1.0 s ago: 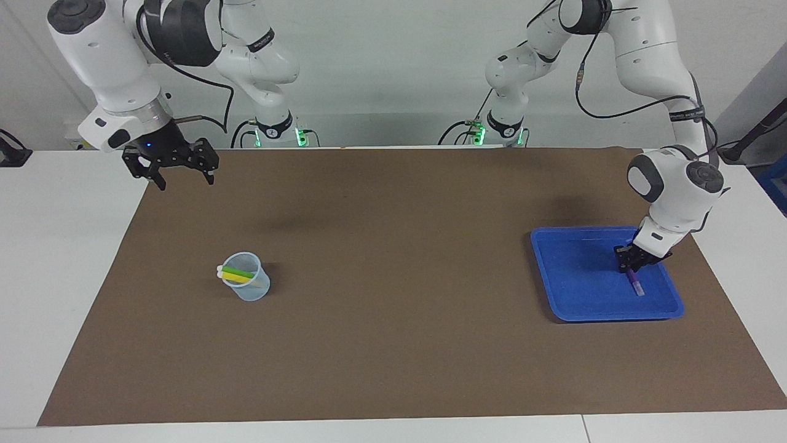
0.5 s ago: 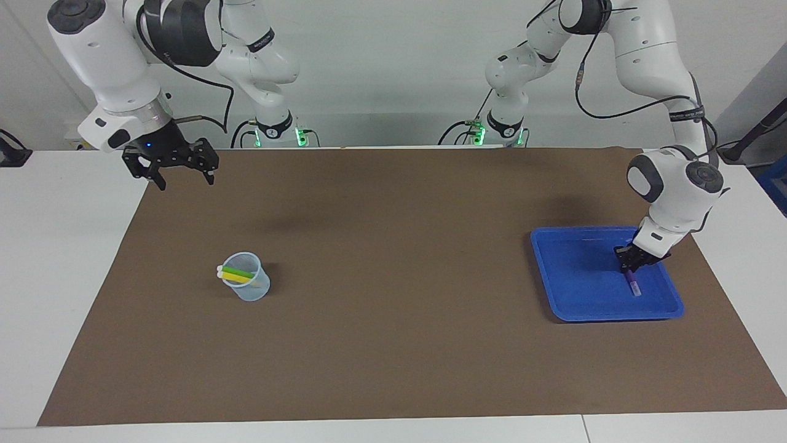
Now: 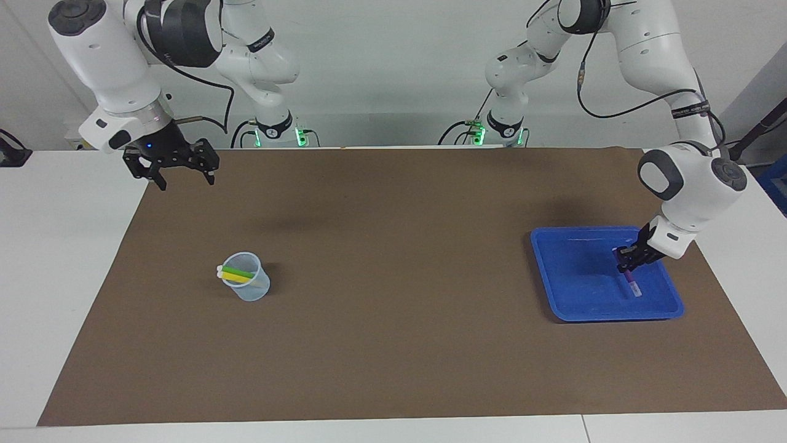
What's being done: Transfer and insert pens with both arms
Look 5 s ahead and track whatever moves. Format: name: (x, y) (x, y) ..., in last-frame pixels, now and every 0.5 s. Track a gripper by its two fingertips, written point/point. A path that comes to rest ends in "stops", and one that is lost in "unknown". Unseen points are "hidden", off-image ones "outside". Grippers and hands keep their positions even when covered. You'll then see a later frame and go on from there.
purple pen: (627, 273) (609, 275) (579, 277) (539, 273) (451, 250) (391, 233) (359, 225) (350, 223) (343, 221) (340, 219) (335, 217)
robot's left gripper: (623, 271)/(629, 270) (600, 277)/(604, 274) (567, 278)/(569, 274) (525, 275)/(525, 269) (446, 254)/(446, 249) (387, 237)/(386, 232) (353, 229)/(352, 224) (344, 226)/(342, 221) (338, 225)/(337, 221) (336, 224)/(335, 220) (331, 220)/(330, 216)
robot's right gripper: (166, 186)/(210, 181) (168, 186)/(212, 181) (176, 189)/(219, 183) (221, 197)/(258, 187) (271, 220)/(303, 207) (295, 231)/(326, 218) (309, 229)/(336, 217) (314, 226)/(337, 217) (320, 224)/(336, 218) (326, 220)/(333, 217) (321, 215)/(327, 212)

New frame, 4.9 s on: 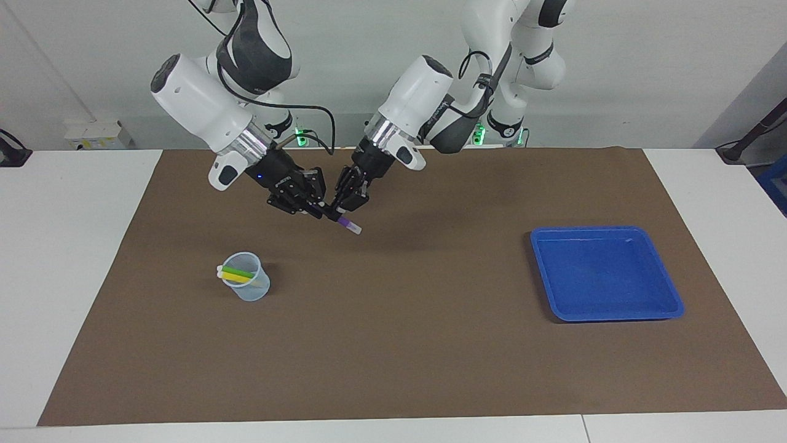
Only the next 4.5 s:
purple pen: (337, 218) (328, 215) (306, 219) (250, 227) (228, 239) (241, 272) stops
robot's left gripper: (332, 220)/(330, 216) (348, 230)/(341, 212) (394, 241)/(385, 216) (456, 252)/(452, 226) (499, 228)/(510, 207) (525, 204)/(551, 189) (538, 201)/(567, 189) (542, 203)/(572, 191) (548, 198)/(582, 192) (558, 197)/(596, 194)
robot's right gripper: (321, 216)/(328, 213) (315, 211)/(322, 208) (294, 216)/(302, 214) (237, 223)/(245, 222) (209, 241)/(218, 239) (222, 263)/(232, 262) (196, 259)/(237, 255) (174, 210)/(219, 206) (176, 191)/(221, 187) (178, 190)/(223, 186)

